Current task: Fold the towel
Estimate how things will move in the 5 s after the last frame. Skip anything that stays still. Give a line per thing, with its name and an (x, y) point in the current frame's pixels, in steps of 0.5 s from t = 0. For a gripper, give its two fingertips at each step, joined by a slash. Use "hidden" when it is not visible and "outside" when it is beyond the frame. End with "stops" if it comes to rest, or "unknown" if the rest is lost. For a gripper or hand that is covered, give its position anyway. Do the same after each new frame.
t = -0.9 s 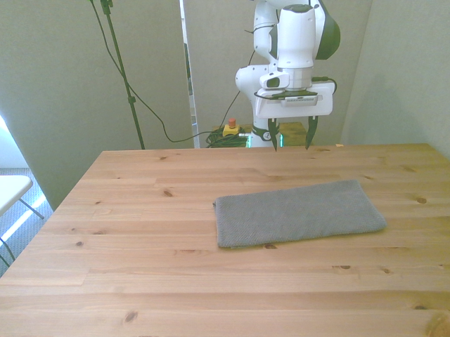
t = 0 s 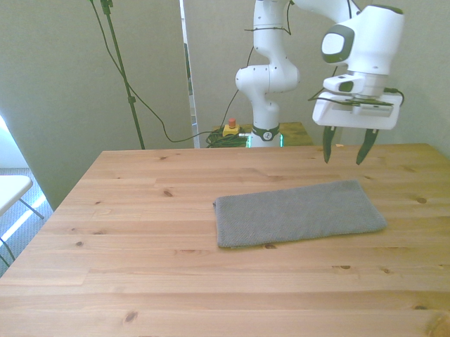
gray towel: (295, 213) (295, 213) (295, 213) (295, 213) (295, 213) (296, 213) (294, 209) (279, 204) (257, 204) (250, 210) (248, 214)
gripper: (327, 160)/(356, 161) (352, 186)/(378, 193) (346, 186)/(368, 198) (337, 189)/(359, 201) (337, 193)/(361, 203) (346, 198)/(358, 202) (344, 180)/(347, 181) (300, 152)/(300, 152) (237, 153)/(237, 153) (231, 180)/(231, 180) (218, 187)/(230, 185)

